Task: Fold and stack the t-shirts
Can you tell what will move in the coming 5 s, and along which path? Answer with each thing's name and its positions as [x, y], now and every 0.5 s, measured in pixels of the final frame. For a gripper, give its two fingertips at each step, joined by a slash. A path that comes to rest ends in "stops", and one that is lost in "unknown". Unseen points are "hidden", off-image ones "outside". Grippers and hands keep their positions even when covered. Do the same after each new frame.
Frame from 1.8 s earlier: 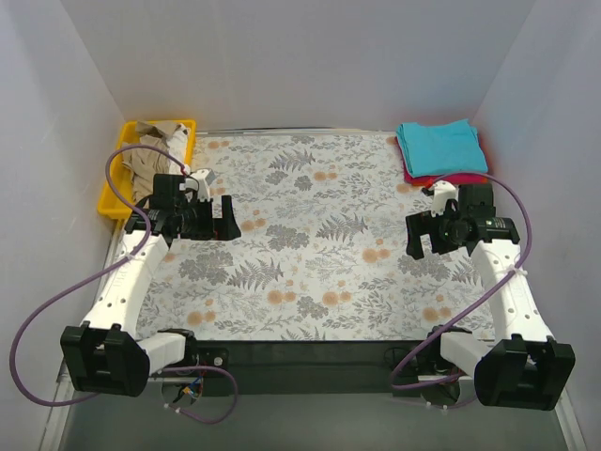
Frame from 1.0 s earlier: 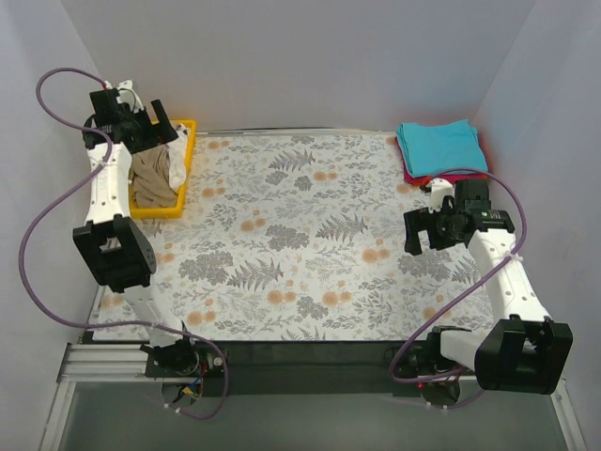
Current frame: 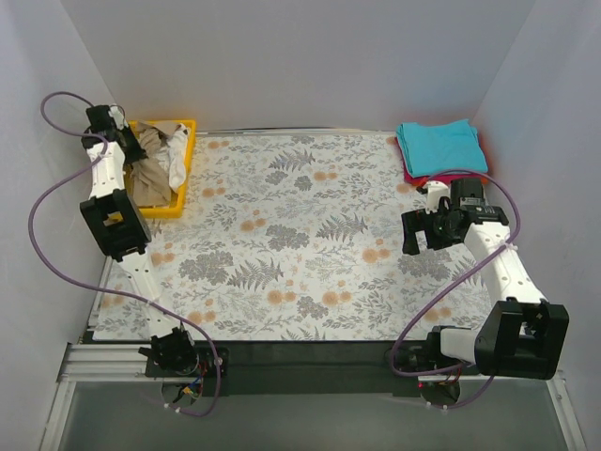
tan t-shirt: [151, 163] [126, 87] [124, 78] [134, 119] [150, 165] [157, 183] [144, 138] [187, 121] [262, 161] [289, 223] [290, 233]
white t-shirt: [172, 160] [147, 150] [153, 153] [165, 167] stops
robot's left gripper: [142, 157]/[144, 156] [101, 53]/[105, 52] [104, 54]/[109, 53] [92, 70]/[96, 69] [156, 175]/[159, 175] [150, 167]/[162, 166] [139, 125]/[142, 125] outside [209, 8]/[212, 10] [277, 181]/[282, 185] [245, 191]/[264, 206]
robot's right gripper: [405, 250]/[435, 242] [407, 246]/[438, 237] [406, 245]/[436, 236] [406, 246]/[436, 237] [405, 250]/[435, 242] [404, 252]/[434, 244] [404, 253]/[433, 245] [404, 253]/[433, 244] [404, 252]/[433, 244] [404, 252]/[433, 244] [385, 251]/[409, 240]

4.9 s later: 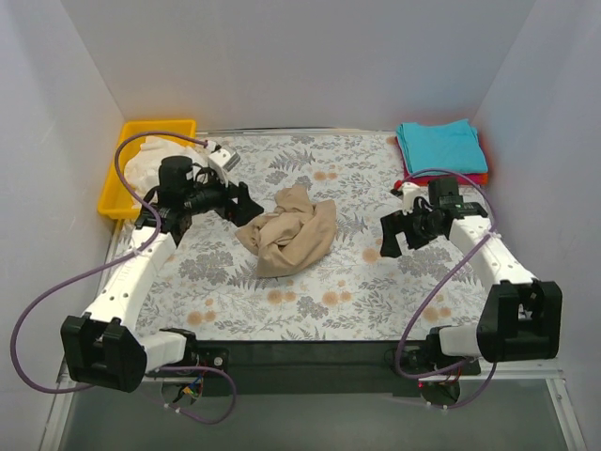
tan t-shirt: [290, 233] [290, 233] [286, 210] [276, 189] [266, 207] [283, 178] [312, 157] [329, 220] stops
robot's left gripper: [246, 193]/[264, 208] [294, 217]/[307, 230] [308, 172]/[310, 174] [269, 156]/[272, 158] [269, 163]/[271, 164] [258, 149]/[261, 150] [257, 153]/[262, 160] [249, 233]/[259, 250] [266, 183]/[281, 189] [274, 172]/[290, 177] [277, 174]/[291, 178]
robot's right gripper: [383, 252]/[406, 241] [370, 243]/[391, 235] [368, 237]/[390, 228] [331, 228]/[351, 219] [312, 223]/[327, 208] [327, 195]/[328, 194] [378, 153]/[379, 153] [386, 260]/[396, 235] [393, 221]/[405, 211] [395, 229]/[410, 217] [404, 233]/[417, 224]

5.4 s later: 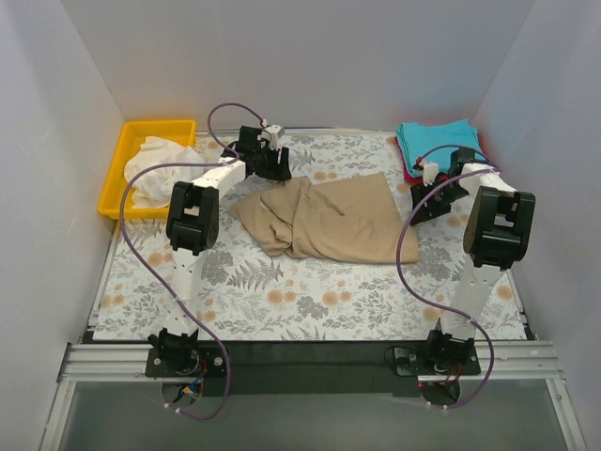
tan t-shirt: [329, 220] [329, 220] [329, 220] [322, 194] [324, 174] [326, 155] [325, 146] [330, 102] [326, 97] [310, 163] [310, 194]
robot's left gripper: [278, 174]/[291, 177] [279, 174]/[291, 177] [284, 175]/[286, 176] [254, 124]/[256, 124] [239, 127]/[241, 128] [208, 47]/[211, 48] [213, 53]/[216, 54] [212, 51]/[215, 51] outside [218, 168]/[221, 170] [233, 268]/[234, 272]
robot's right gripper: [411, 224]/[422, 220] [410, 224]/[417, 222] [410, 227]/[411, 227] [429, 182]/[430, 182] [437, 182]/[438, 182] [474, 104]/[475, 103] [479, 98]/[480, 97] [453, 93]/[454, 93] outside [439, 151]/[439, 151] [427, 244]/[427, 243]

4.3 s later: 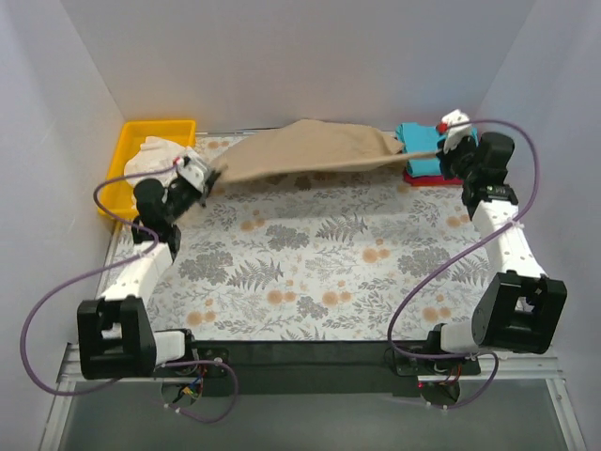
tan t-shirt: [310, 149] [310, 180] [311, 210] [311, 234] [311, 234] [311, 234] [309, 236] [307, 238] [310, 241] [313, 257] [313, 257]
robot's left gripper: [219, 169]/[221, 171] [233, 269]/[234, 272] [229, 228]/[235, 242] [253, 260]/[256, 272] [244, 274]/[249, 289] [254, 286]/[255, 288] [282, 316]/[280, 327] [253, 262]/[257, 270] [242, 278]/[245, 285] [255, 246]/[257, 253] [262, 170]/[271, 173]
robot's right gripper: [439, 152]/[439, 151] [427, 244]/[427, 243] [428, 247]/[438, 225] [393, 234]/[397, 228] [391, 252]/[395, 247] [392, 252]/[395, 248] [393, 252]/[396, 248] [395, 256]/[398, 253] [403, 265]/[405, 261] [406, 277]/[408, 272] [388, 226]/[390, 223]

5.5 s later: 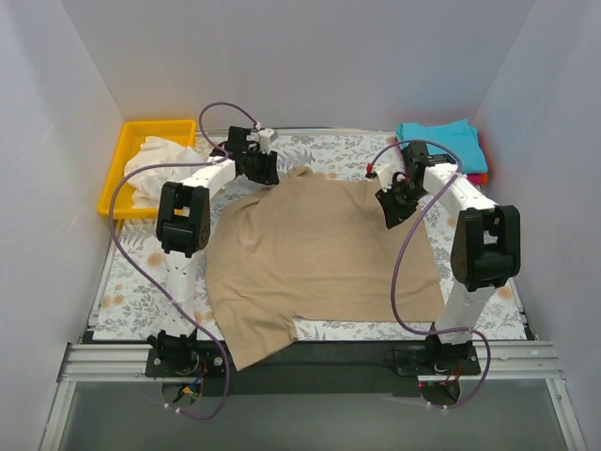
robot's left gripper: [270, 180]/[278, 182] [258, 186]/[265, 188] [262, 190]/[264, 191] [229, 190]/[231, 190] [227, 175]/[237, 178] [260, 168]/[272, 172] [265, 178]/[267, 179] [286, 217]/[293, 231] [286, 205]/[293, 216] [291, 214]/[296, 221] [295, 214]/[299, 221]
robot's right gripper: [387, 227]/[390, 224] [389, 240]/[391, 238] [393, 249]/[395, 247] [394, 250]/[396, 248] [394, 250]/[397, 248] [396, 250]/[398, 248] [397, 251]/[399, 249] [398, 251]/[400, 249] stops

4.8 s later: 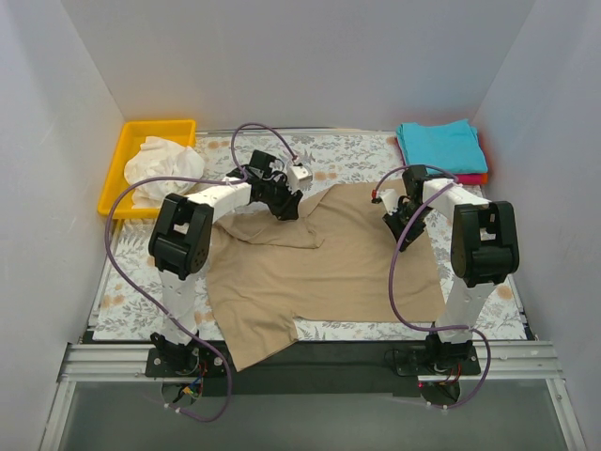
tan t-shirt: [317, 264] [316, 262] [316, 261] [315, 259] [313, 255] [312, 253] stops
robot's left gripper: [294, 211]/[298, 218] [295, 216]/[296, 218] [272, 168]/[274, 171] [274, 178]/[275, 180] [246, 150]/[248, 151] [245, 156]/[247, 157] [242, 155]/[244, 156] [230, 154]/[232, 155] stops
robot's right gripper: [400, 250]/[403, 248] [403, 250]/[405, 248] [404, 250]/[406, 248] [404, 250]/[406, 248] [404, 221]/[407, 220] [402, 189]/[404, 187] [406, 186]/[408, 185] [401, 184]/[407, 181] [396, 169]/[405, 165] [395, 177]/[401, 174] [394, 176]/[395, 176]

